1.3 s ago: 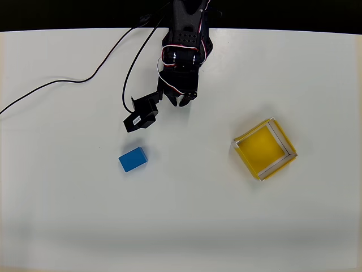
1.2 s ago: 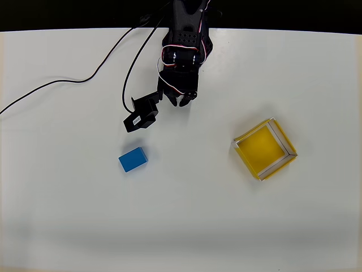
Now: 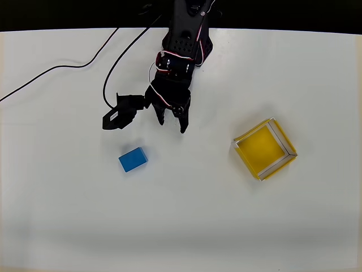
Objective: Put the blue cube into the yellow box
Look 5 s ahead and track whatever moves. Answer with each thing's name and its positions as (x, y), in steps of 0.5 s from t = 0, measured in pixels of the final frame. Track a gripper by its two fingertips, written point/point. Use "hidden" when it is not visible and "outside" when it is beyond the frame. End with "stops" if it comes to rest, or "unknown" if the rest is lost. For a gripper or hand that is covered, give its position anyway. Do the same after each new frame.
blue cube: (133, 160) (133, 160) (133, 160) (133, 160) (133, 160) (139, 163) (160, 178) (229, 172) (260, 163) (277, 156) (268, 151)
gripper: (162, 127)/(179, 134) (133, 147)/(151, 175) (126, 143)/(137, 175) (125, 144)/(137, 174) (125, 148)/(137, 171) (128, 155)/(136, 166) (153, 174)/(166, 182) (219, 181)/(235, 179) (273, 160)/(286, 150) (271, 164)/(283, 155) (258, 157)/(273, 149)

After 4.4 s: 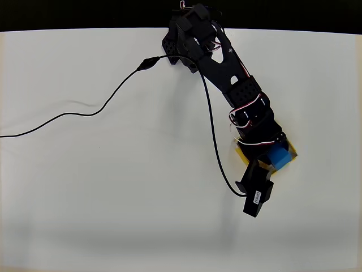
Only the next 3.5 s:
blue cube: (278, 156) (269, 152) (266, 150) stops
gripper: (272, 164)/(284, 155) (260, 157)/(273, 149) (263, 167)/(283, 156) (231, 181)/(242, 179) (188, 146)/(190, 146) (178, 126)/(179, 126) (176, 105)/(176, 105) (176, 105)/(176, 105)

